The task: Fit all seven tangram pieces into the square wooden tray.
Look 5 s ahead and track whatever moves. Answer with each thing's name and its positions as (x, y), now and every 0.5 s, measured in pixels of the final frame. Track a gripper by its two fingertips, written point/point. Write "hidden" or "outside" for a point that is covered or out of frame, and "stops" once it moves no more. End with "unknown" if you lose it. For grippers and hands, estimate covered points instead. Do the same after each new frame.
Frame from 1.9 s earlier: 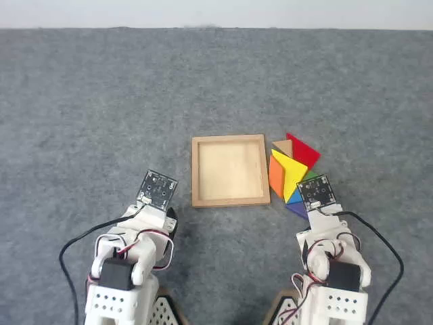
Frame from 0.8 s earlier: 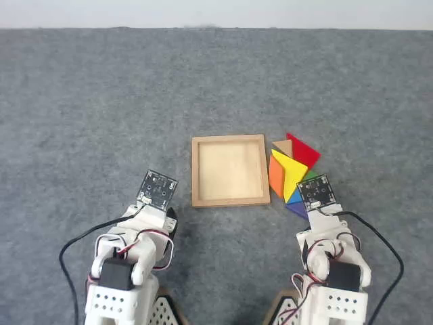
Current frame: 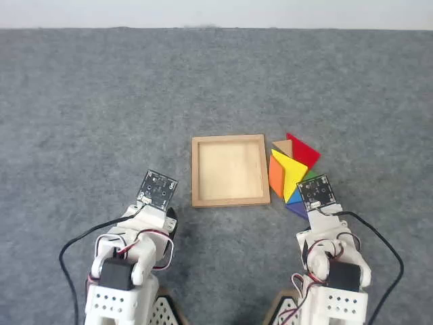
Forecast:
square wooden tray: (230, 171) (230, 171) (230, 171) (230, 171) (230, 171) (230, 171) (230, 171) (230, 171) (230, 171) (230, 171) (221, 170)
orange parallelogram: (276, 177) (276, 177) (276, 177) (276, 177) (276, 177) (276, 177) (276, 177) (276, 177) (276, 177) (275, 176) (267, 176)
right gripper: (312, 218)/(317, 217) (312, 218)/(317, 217) (312, 218)/(317, 217) (312, 218)/(317, 217) (312, 218)/(317, 217) (312, 218)/(317, 217) (312, 218)/(317, 217) (312, 205)/(318, 204) (309, 173)/(315, 171) (288, 170)/(304, 165) (275, 169)/(301, 160)

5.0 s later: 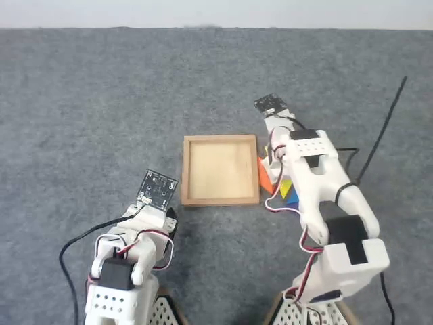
square wooden tray: (221, 170) (215, 170) (210, 171) stops
large yellow triangle: (282, 170) (279, 171) (276, 171) (280, 171) (279, 170) (275, 165) (274, 163) (275, 162) (276, 161) (284, 161) (246, 163)
orange parallelogram: (267, 176) (261, 180) (255, 183) stops
right gripper: (275, 169)/(301, 160) (271, 174)/(296, 161) (267, 179)/(292, 162) (272, 177)/(298, 162) (270, 176)/(296, 161) (267, 174)/(293, 156) (267, 172)/(292, 154) (268, 171)/(290, 153) (269, 170)/(289, 153) (278, 170)/(296, 153) (238, 170)/(258, 155)

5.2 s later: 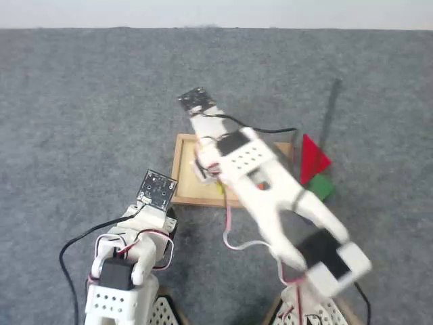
square wooden tray: (210, 171) (210, 171) (210, 171) (210, 171) (212, 172) (220, 178) (228, 185) stops
large yellow triangle: (216, 164) (197, 156) (200, 165) (200, 166) (201, 167) (209, 174) (216, 181) (216, 181) (214, 182) (211, 183) (208, 185)
orange parallelogram: (255, 183) (255, 183) (255, 183) (255, 183) hidden hidden hidden hidden hidden hidden (275, 183)
right gripper: (208, 170)/(229, 156) (187, 159)/(212, 150) (196, 165)/(226, 150) (242, 165)/(265, 151) (252, 197)/(269, 185) (257, 197)/(273, 187) (262, 198)/(277, 190) (245, 193)/(259, 185) (244, 187)/(259, 180) (269, 181)/(285, 175) (293, 175)/(312, 169)

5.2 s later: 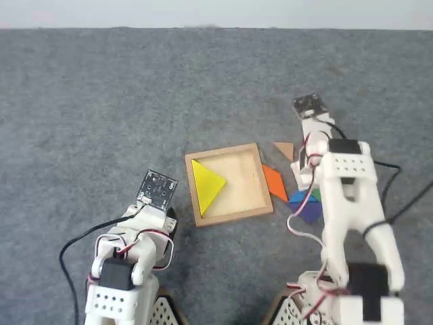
large red triangle: hidden hidden (312, 161) (309, 162) (306, 164) (303, 165) (304, 164) (306, 166) (304, 165) (304, 166) (310, 168)
right gripper: (303, 172)/(322, 167) (300, 166)/(325, 162) (298, 160)/(328, 156) (298, 159)/(328, 155) (297, 159)/(327, 156) (286, 157)/(320, 153) (290, 166)/(324, 160) (300, 167)/(330, 162) (295, 167)/(326, 162) (289, 173)/(327, 165) (296, 170)/(328, 167)

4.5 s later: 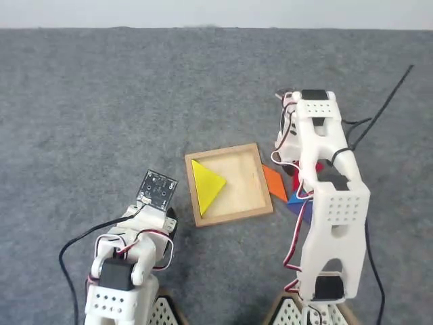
large red triangle: (304, 166) (310, 168) (313, 177) (315, 186) (314, 191) (313, 187) (320, 180) (321, 185) (323, 186) (321, 185) (337, 183)
small blue triangle: (300, 197) (300, 198) (302, 199) (303, 200) (302, 198) hidden (312, 194) (313, 194) (309, 194) stops
green square: (317, 188) (319, 190) (324, 198) (329, 206) (328, 211) hidden (337, 216) (335, 215) (336, 216) (338, 219) (339, 220)
dark purple triangle: (307, 211) (307, 212) (307, 216) (307, 220) stops
right gripper: (289, 173)/(327, 165) (296, 170)/(328, 167) (303, 172)/(332, 171) (307, 176)/(334, 177) (303, 186)/(331, 185) (297, 188)/(329, 188) (306, 177)/(337, 178) (311, 173)/(340, 175) (311, 173)/(340, 175) (293, 185)/(328, 181) (315, 180)/(348, 181)

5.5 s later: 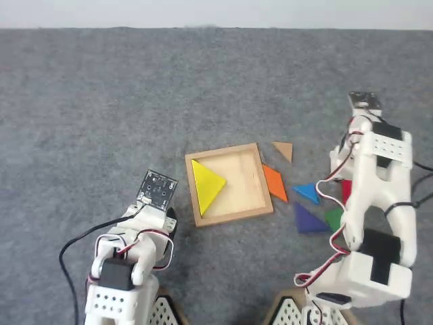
large red triangle: (353, 181) (353, 181) (354, 181) (354, 181) (355, 180) (331, 172) (289, 170) (248, 174) (249, 173) (255, 175) (254, 179)
right gripper: (338, 175)/(369, 181) (338, 176)/(369, 181) (338, 176)/(369, 182) (338, 176)/(369, 182) (343, 175)/(369, 181) (318, 167)/(344, 169) (275, 167)/(300, 162) (232, 173)/(256, 162) (234, 170)/(259, 161) (238, 177)/(262, 163) (236, 189)/(258, 167)

